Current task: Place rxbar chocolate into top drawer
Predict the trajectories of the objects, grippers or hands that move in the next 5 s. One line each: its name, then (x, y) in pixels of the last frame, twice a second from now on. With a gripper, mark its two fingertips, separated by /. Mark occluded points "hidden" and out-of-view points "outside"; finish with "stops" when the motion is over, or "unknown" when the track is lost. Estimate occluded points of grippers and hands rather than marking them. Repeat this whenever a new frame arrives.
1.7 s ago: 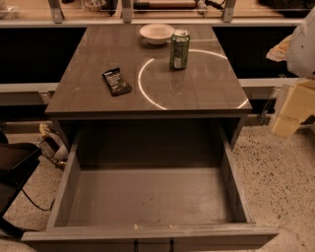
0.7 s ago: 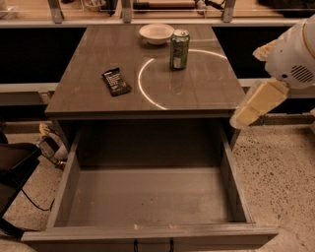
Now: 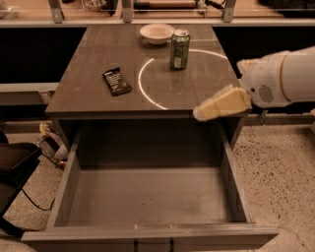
robot gripper: (197, 115)/(239, 66) (187, 93)/(235, 52) (176, 82)/(225, 45) (158, 74)/(205, 40) (136, 66)/(178, 35) (122, 64)/(159, 36) (113, 70)/(148, 42) (103, 78)/(136, 51) (95, 86)/(127, 59) (94, 91)/(125, 64) (93, 95)/(123, 68)

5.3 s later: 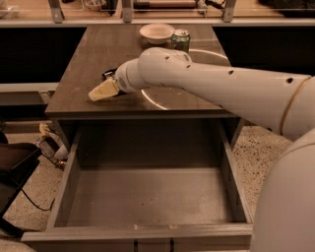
black rxbar chocolate bar: (117, 82) (117, 82) (117, 82) (115, 83) (109, 84) (112, 81) (119, 70) (128, 67) (139, 77) (148, 113) (152, 144)
robot gripper: (92, 96)/(121, 69) (91, 98)/(121, 71) (92, 97)/(121, 71) (95, 92)/(116, 75) (100, 89)/(108, 79) (103, 86)/(110, 76) (109, 74)/(116, 63) (118, 71)/(124, 59) (128, 82)/(134, 69) (136, 118)/(143, 103) (141, 149)/(148, 132)

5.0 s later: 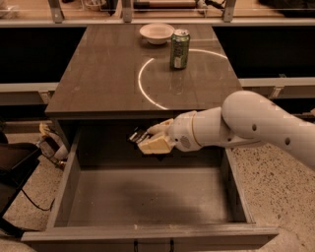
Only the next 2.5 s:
black rxbar chocolate bar: (152, 144) (155, 160) (156, 176) (156, 183) (156, 186) (156, 188)
robot gripper: (141, 149)/(148, 132) (144, 165)/(150, 151) (148, 180)/(153, 169) (148, 186)/(153, 175) (147, 189)/(153, 177) (145, 191)/(155, 175)

